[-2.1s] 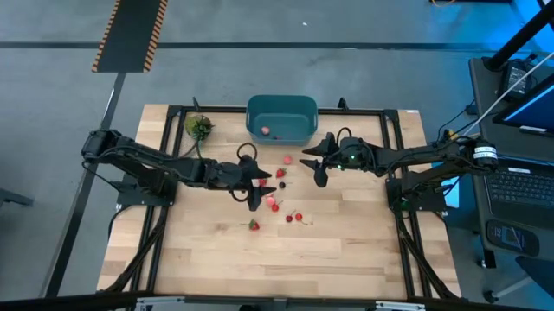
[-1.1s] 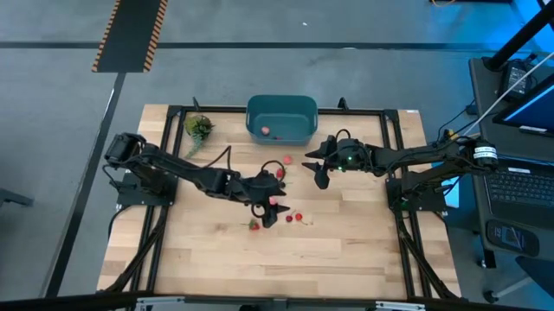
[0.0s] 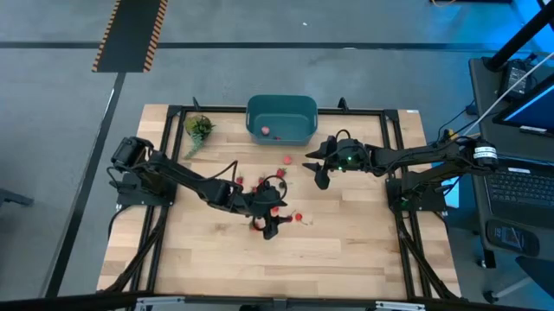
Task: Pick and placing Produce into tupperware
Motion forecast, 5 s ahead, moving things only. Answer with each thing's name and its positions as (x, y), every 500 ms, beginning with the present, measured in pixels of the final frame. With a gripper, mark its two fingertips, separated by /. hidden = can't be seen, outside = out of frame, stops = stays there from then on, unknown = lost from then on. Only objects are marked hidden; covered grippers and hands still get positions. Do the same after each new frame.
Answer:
robot's left gripper: (287, 206)/(289, 219) (287, 207)/(289, 221) (287, 209)/(289, 223) (288, 210)/(290, 224) (283, 213)/(283, 227) (257, 203)/(256, 218) (247, 206)/(246, 221) (252, 214)/(251, 228) (256, 218)/(256, 231) stops
robot's right gripper: (303, 165)/(306, 157) (304, 166)/(307, 158) (304, 166)/(307, 158) (305, 167)/(308, 159) (305, 172)/(307, 163) (303, 186)/(304, 176) (295, 201)/(295, 191) (304, 219)/(302, 210) (302, 221)/(302, 211) (299, 223)/(299, 214) (296, 225)/(296, 216)

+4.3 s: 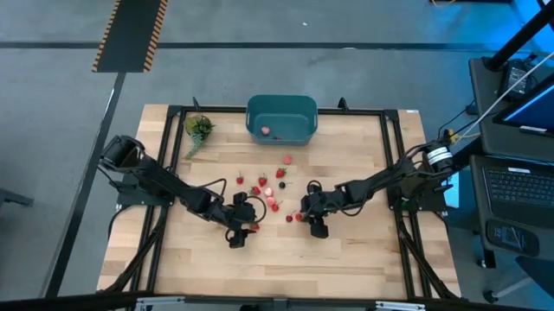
bright red cherry: (299, 217) (297, 217) (296, 217) (295, 218) (290, 209) (284, 200) (279, 191) (286, 139) (291, 107) hidden hidden
robot's left gripper: (256, 218)/(256, 231) (257, 219)/(257, 232) (257, 219)/(257, 232) (260, 219)/(260, 232) (269, 213)/(268, 226) (273, 205)/(273, 219) (257, 172)/(260, 188) (243, 146)/(249, 161) (241, 134)/(247, 148) stops
robot's right gripper: (301, 222)/(301, 213) (298, 224)/(297, 215) (294, 225)/(293, 216) (295, 225)/(295, 216) (295, 224)/(294, 216) (292, 223)/(292, 217) (277, 192)/(277, 185) (281, 125)/(283, 118) (289, 116)/(291, 111) (282, 123)/(285, 118) (281, 127)/(284, 123)

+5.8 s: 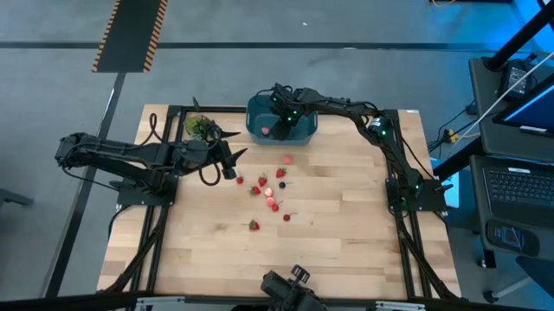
robot's right gripper: (281, 130)/(284, 126) (280, 133)/(283, 130) (280, 134)/(284, 129) (279, 128)/(284, 122) (280, 129)/(284, 119) (294, 142)/(297, 131) (314, 159)/(316, 147) (310, 171)/(312, 160) (292, 173)/(295, 163) (284, 174)/(286, 163) (283, 169)/(285, 158)

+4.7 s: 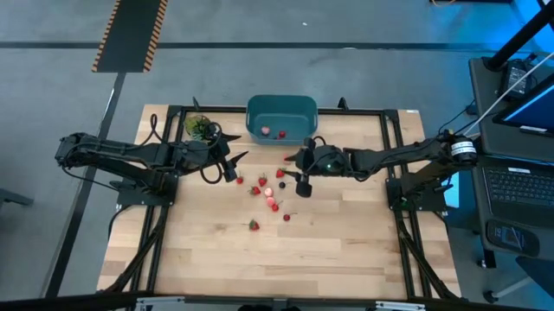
robot's left gripper: (241, 137)/(248, 151) (244, 141)/(249, 155) (249, 149)/(254, 163) (253, 155)/(258, 169) (261, 166)/(264, 179) stops

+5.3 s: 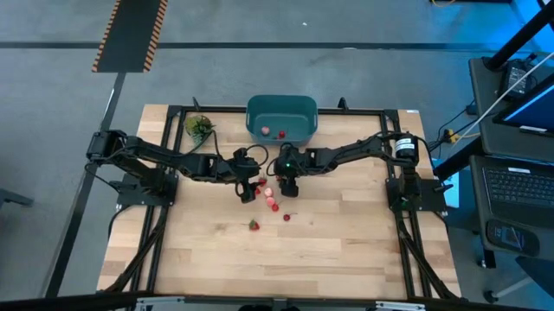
red strawberry: (280, 175) hidden hidden hidden hidden (277, 147) (274, 130) (272, 122) (270, 117) (265, 117) (259, 116)
robot's left gripper: (261, 169)/(264, 182) (261, 169)/(264, 182) (261, 169)/(264, 182) (261, 169)/(264, 182) (261, 169)/(264, 182) (261, 169)/(264, 182) (261, 168)/(264, 181) (261, 168)/(264, 181) (259, 167)/(262, 181) (246, 150)/(250, 163) (245, 149)/(249, 162)
robot's right gripper: (278, 180)/(279, 168) (278, 178)/(279, 171) (278, 178)/(279, 171) (277, 175)/(278, 168) (277, 170)/(278, 163) (275, 151)/(276, 143) (270, 132)/(272, 124) (271, 125)/(273, 117) (269, 120)/(271, 112) (261, 120)/(264, 113) (259, 119)/(261, 112)

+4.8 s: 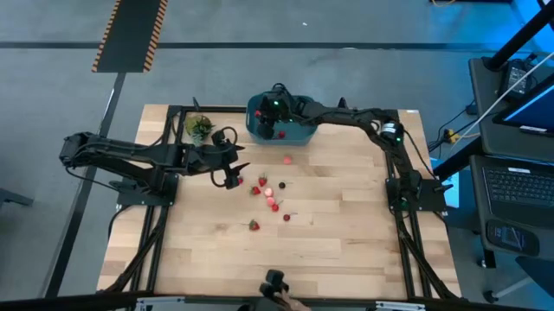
red strawberry: (259, 113) (260, 119) hidden hidden hidden hidden hidden (261, 135) stops
robot's right gripper: (256, 117)/(259, 110) (258, 123)/(261, 117) (258, 131)/(261, 126) (258, 133)/(262, 126) (257, 130)/(261, 121) (274, 121)/(278, 112) (294, 120)/(297, 113) (316, 135)/(319, 127) (328, 155)/(331, 147) (321, 164)/(323, 157) (315, 165)/(319, 154)

